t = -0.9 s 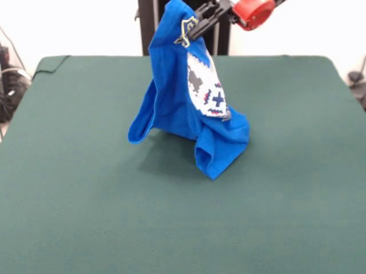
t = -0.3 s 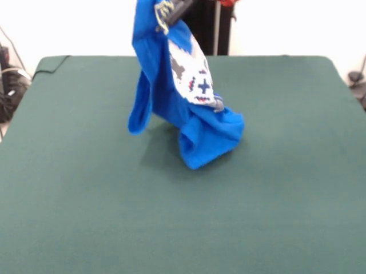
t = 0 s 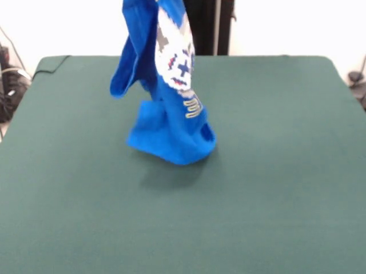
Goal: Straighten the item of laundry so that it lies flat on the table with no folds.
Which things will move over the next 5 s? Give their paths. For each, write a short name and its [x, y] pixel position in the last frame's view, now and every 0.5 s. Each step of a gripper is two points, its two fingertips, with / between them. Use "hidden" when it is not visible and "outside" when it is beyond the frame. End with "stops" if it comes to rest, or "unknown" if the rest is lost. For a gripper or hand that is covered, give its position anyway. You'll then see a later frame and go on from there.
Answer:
blue printed T-shirt: [167, 77] [167, 64] [195, 89] [234, 99] [254, 97] [272, 87] [301, 74] [317, 81] [277, 107] [232, 119] [216, 114]
gripper: outside outside outside [261, 8]/[261, 8] [285, 12]/[285, 12] outside outside outside [256, 37]/[256, 37] [209, 41]/[209, 41] [176, 35]/[176, 35]

